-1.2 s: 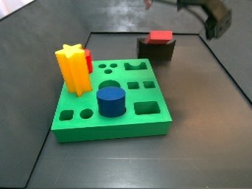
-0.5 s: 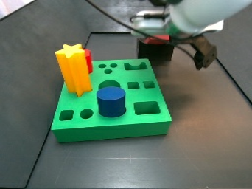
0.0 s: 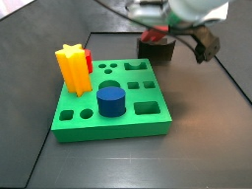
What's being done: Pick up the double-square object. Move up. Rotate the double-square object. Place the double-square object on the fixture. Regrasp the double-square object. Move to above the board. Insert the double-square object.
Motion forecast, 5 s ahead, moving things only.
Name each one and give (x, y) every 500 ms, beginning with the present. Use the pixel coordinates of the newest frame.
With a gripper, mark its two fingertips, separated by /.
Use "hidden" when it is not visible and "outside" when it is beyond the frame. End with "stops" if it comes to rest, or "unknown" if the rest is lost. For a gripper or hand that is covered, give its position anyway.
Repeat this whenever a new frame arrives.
red double-square peg: (157, 31) (159, 8) hidden hidden hidden (123, 0) (122, 0) (125, 4) (135, 20) (147, 41) (145, 51)
gripper: (165, 30)/(153, 30) (165, 8)/(152, 8) outside outside outside outside outside outside (149, 5)/(127, 4) (157, 27)/(138, 28) (155, 38)/(137, 39)

